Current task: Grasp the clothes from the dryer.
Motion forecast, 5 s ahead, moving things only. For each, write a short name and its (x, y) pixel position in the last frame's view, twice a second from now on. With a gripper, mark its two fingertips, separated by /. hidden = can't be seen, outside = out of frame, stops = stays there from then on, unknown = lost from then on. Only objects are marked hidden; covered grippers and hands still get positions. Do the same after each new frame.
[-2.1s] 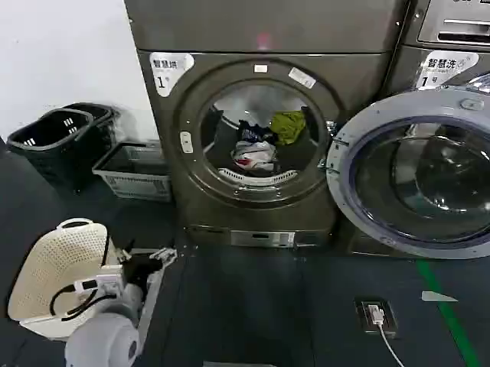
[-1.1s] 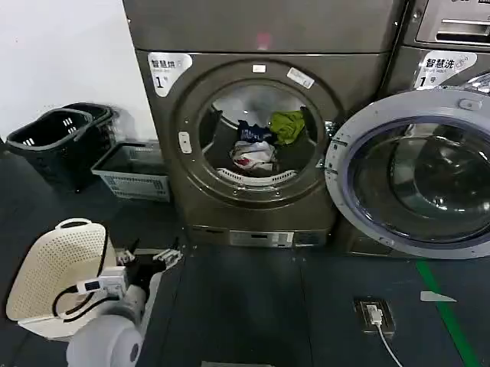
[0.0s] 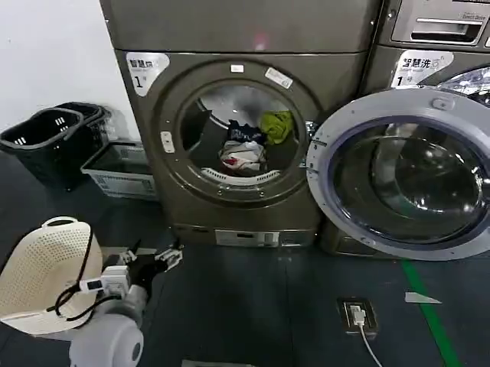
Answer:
white garment with red patch: (242, 156) (234, 156) (228, 156) (225, 155) (226, 156) (225, 160) (224, 164) (223, 167) (223, 171) (223, 176) (224, 180)
left gripper: (140, 239)/(179, 239) (141, 240)/(180, 239) (143, 240)/(182, 240) (146, 239)/(185, 240) (150, 237)/(189, 239) (152, 236)/(192, 238) stops

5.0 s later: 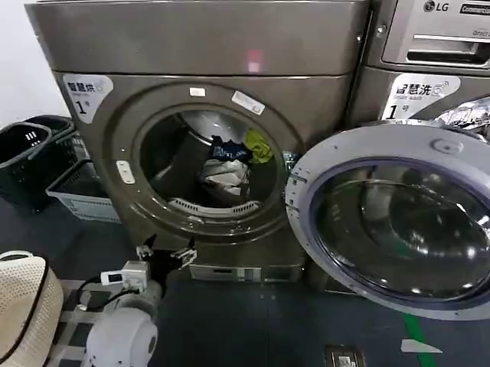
white garment with red patch: (224, 180) (223, 185) (221, 191) (222, 196) (221, 203) (221, 209) (220, 216) (219, 222) (218, 227) stops
left gripper: (155, 235)/(193, 237) (155, 235)/(193, 236) (154, 236)/(192, 237) (155, 236)/(193, 237) (155, 236)/(194, 239) (156, 236)/(194, 239) (157, 236)/(195, 239) (158, 235)/(196, 238) (165, 225)/(201, 227) (183, 206)/(212, 210) (195, 199)/(221, 205)

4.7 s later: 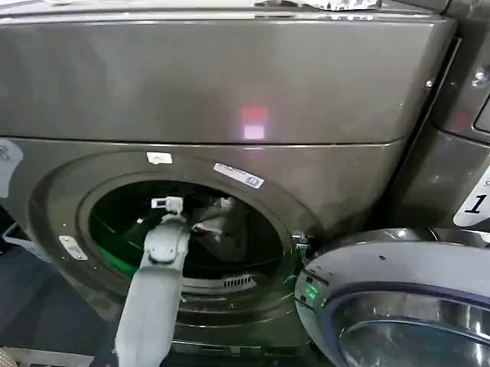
white garment with red patch: (217, 227) (217, 227) (217, 227) (217, 227) (219, 227) (220, 228) (223, 225) (215, 222) (199, 224) (194, 226) (191, 228)
left gripper: (191, 201)/(218, 206) (198, 197)/(223, 203) (199, 201)/(219, 210) (201, 213)/(207, 230) (207, 218)/(209, 233) (213, 223)/(211, 236) (217, 222)/(217, 226) (213, 214)/(214, 217) (202, 211)/(204, 213) (198, 212)/(201, 213) (195, 212)/(198, 213)

